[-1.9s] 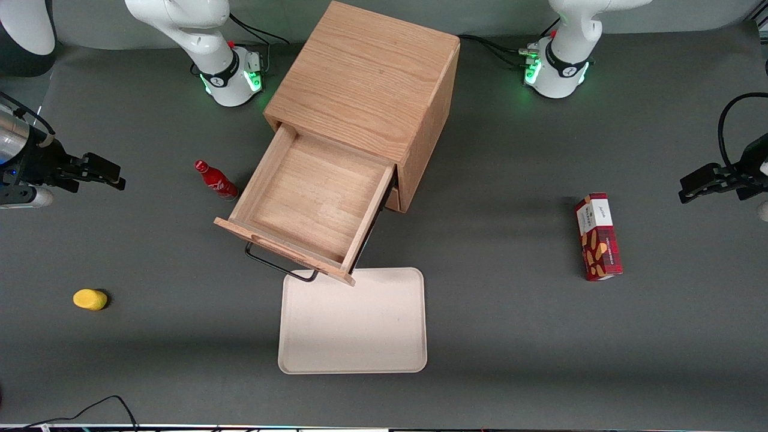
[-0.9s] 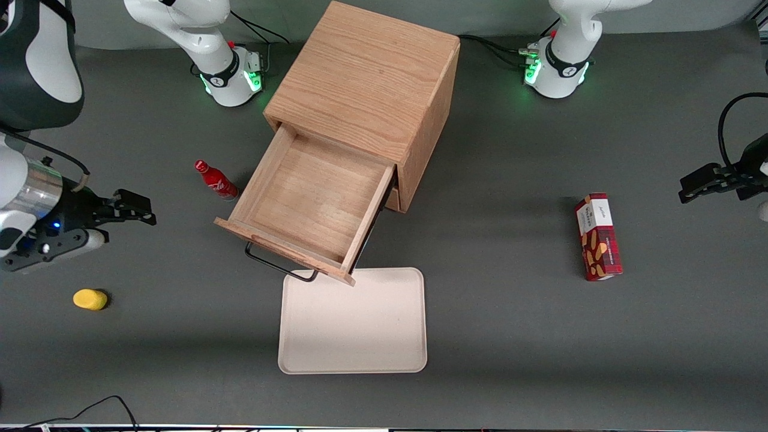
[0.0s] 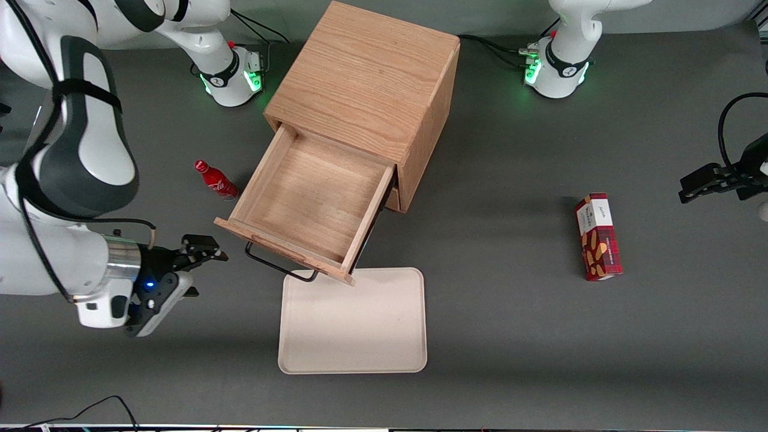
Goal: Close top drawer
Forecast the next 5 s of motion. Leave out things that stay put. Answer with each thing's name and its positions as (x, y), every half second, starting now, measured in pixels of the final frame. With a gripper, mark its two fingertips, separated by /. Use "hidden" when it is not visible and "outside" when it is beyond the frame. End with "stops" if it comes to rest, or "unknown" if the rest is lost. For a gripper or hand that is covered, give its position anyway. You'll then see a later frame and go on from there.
wooden top drawer: (312, 200) (312, 200) (312, 200) (312, 200) (312, 200) (312, 200) (315, 195) (320, 183) (324, 173) (329, 164) (334, 153)
gripper: (198, 290)/(225, 258) (229, 293)/(249, 259) (243, 289)/(262, 255) (255, 289)/(273, 256) (258, 292)/(276, 260) (261, 290)/(278, 258) (265, 288)/(283, 255) (275, 274)/(293, 242) (276, 264)/(295, 232) (281, 253)/(300, 220) (287, 239)/(306, 207)

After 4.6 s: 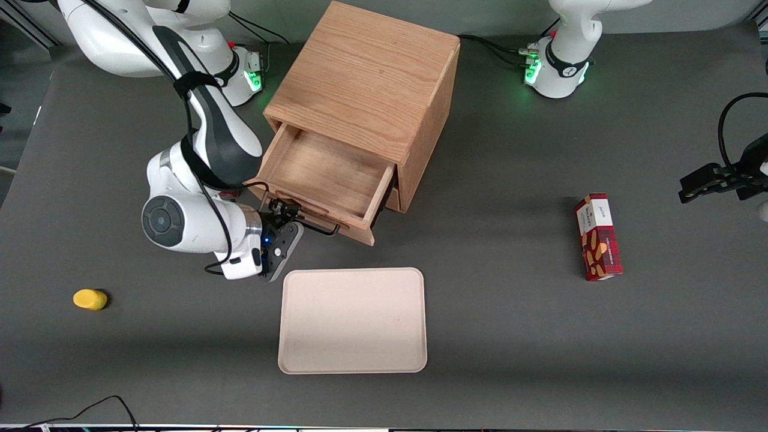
wooden top drawer: (330, 162) (335, 151) (340, 140) (346, 128) (351, 118) (353, 114) stops
gripper: (282, 250)/(301, 218) (288, 237)/(307, 205) (294, 225)/(313, 193) (301, 215)/(319, 182) (313, 204)/(331, 172) (319, 199)/(336, 167) (319, 199)/(337, 167) (317, 197)/(336, 165) (310, 190)/(330, 157) (252, 194)/(279, 161) (143, 185)/(180, 164)

